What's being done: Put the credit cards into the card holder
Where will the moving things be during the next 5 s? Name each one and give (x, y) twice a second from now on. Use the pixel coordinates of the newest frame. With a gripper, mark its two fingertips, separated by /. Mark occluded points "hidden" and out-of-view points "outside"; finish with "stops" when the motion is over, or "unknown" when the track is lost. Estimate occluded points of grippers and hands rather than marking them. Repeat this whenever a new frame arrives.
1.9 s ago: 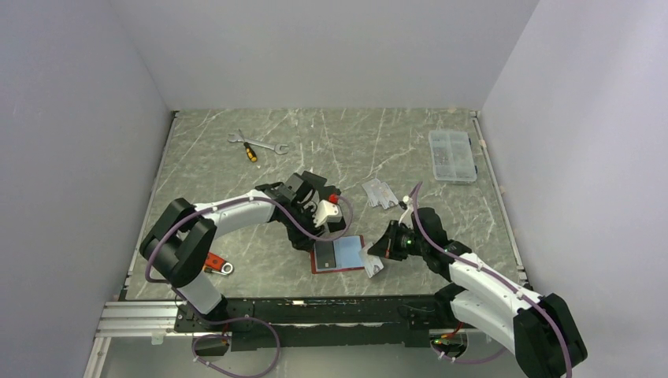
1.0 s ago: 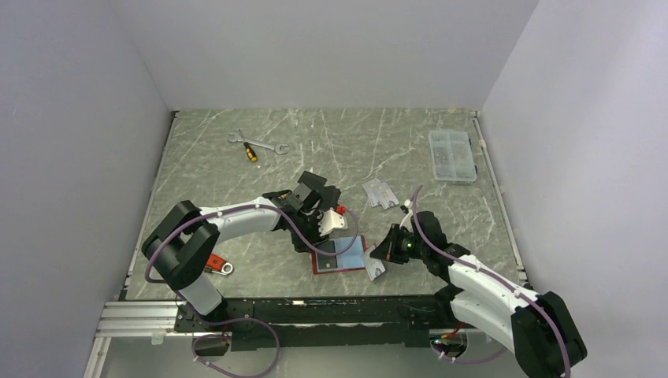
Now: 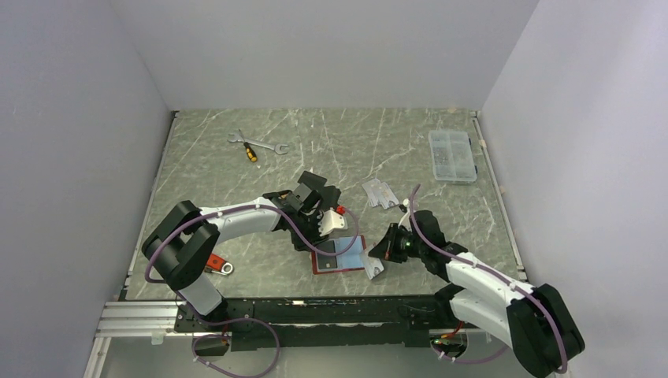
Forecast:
silver credit card: (372, 265) (368, 265) (358, 263) (342, 261) (342, 255) stops
robot's left gripper: (311, 242)/(312, 250) (311, 242)/(312, 250) (310, 241)/(311, 247) (307, 233)/(308, 240) (315, 255)/(313, 263) (319, 259)/(317, 264) (320, 265)/(319, 268) stops
robot's right gripper: (370, 253)/(370, 253) (365, 252)/(366, 252) (352, 250)/(352, 250) (340, 252)/(340, 252) (344, 241)/(344, 241) (344, 240)/(344, 240) (346, 241)/(346, 241) (347, 242)/(347, 242) (346, 241)/(347, 241) (343, 242)/(344, 242) (341, 245)/(341, 245)

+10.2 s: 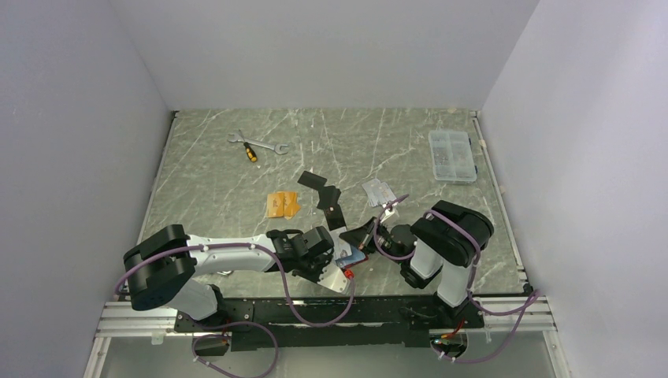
silver credit card: (338, 243) (339, 247) (339, 250) (338, 253) (336, 253) (334, 254) (333, 255) stops
robot's left gripper: (315, 268)/(315, 268) (315, 268)/(315, 268) (313, 269)/(313, 269) (313, 269)/(313, 269) (312, 269)/(312, 269) (311, 269)/(311, 269) (310, 269)/(310, 269) (311, 269)/(311, 269) (308, 260)/(308, 260) (307, 253)/(307, 253) (307, 253)/(307, 253)
robot's right gripper: (340, 234)/(340, 234) (341, 238)/(341, 238) (341, 239)/(341, 240) (340, 243)/(341, 243) (338, 244)/(338, 244) (334, 244)/(335, 244) (330, 242)/(330, 242) (332, 240)/(338, 241) (330, 240)/(336, 241) (323, 242)/(332, 242) (316, 243)/(336, 242)

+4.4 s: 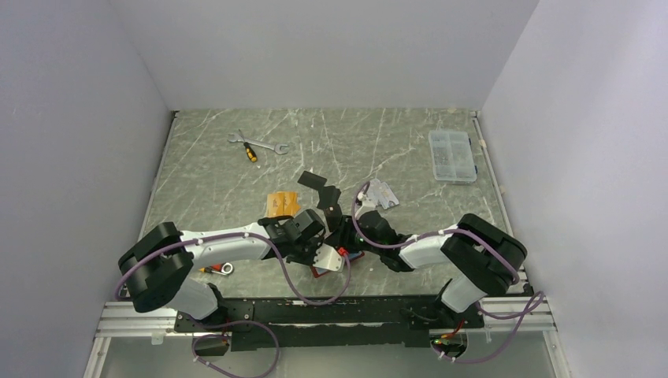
robot's left gripper: (307, 253)/(307, 253) (308, 253)/(308, 253) (292, 238)/(292, 238) (280, 231)/(280, 231) (278, 232)/(278, 232) (277, 233)/(277, 233) (302, 249)/(302, 249) (311, 258)/(311, 258) stops
robot's right gripper: (324, 241)/(333, 241) (316, 243)/(335, 242) (315, 245)/(338, 243) (310, 249)/(338, 244) (315, 256)/(344, 247) (315, 258)/(344, 250) (345, 243)/(352, 244) (346, 251)/(348, 251) (341, 252)/(342, 253) stops

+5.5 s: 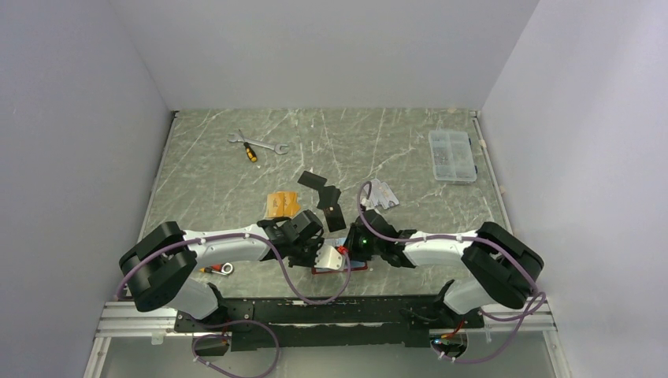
robot's left gripper: (311, 259)/(311, 259) (310, 259)/(310, 259) (310, 258)/(310, 258) (306, 259)/(306, 259) (307, 255)/(307, 255) (296, 221)/(296, 223) (254, 156)/(269, 183) (280, 158)/(293, 181) (333, 159)/(341, 182) (354, 159)/(362, 179) (373, 164)/(379, 186)
robot's right gripper: (337, 255)/(338, 255) (333, 256)/(334, 256) (336, 253)/(337, 253) (327, 252)/(327, 252) (329, 255)/(329, 255) (335, 225)/(354, 229) (363, 196)/(385, 207) (377, 181)/(399, 193) (391, 181)/(410, 193) (387, 185)/(401, 197) (389, 189)/(398, 200)

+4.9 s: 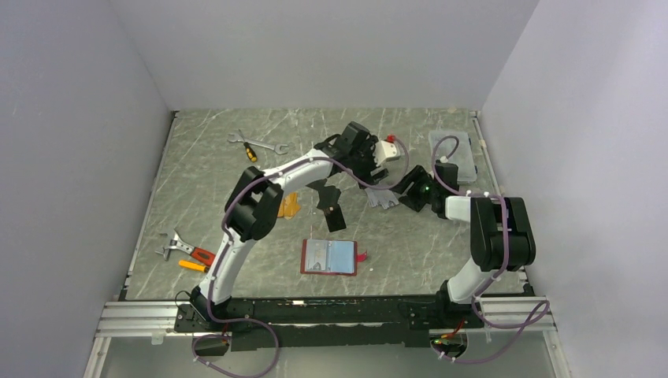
robot's left gripper: (371, 162)/(378, 183) (376, 173)/(380, 194) (377, 174)/(379, 194) (377, 176)/(379, 196) (377, 183)/(378, 201) (361, 164)/(366, 184) (375, 163)/(380, 183) (373, 167)/(377, 187) (375, 175)/(377, 195) (374, 179)/(377, 201) (359, 159)/(367, 179)
robot's right gripper: (389, 188)/(399, 199) (392, 196)/(399, 206) (390, 202)/(394, 208) (390, 207)/(391, 208) (391, 208)/(391, 208) (395, 204)/(395, 204) (393, 201)/(398, 210) (391, 197)/(395, 206) (391, 200)/(392, 204) (392, 203)/(392, 203) (397, 199)/(397, 199)

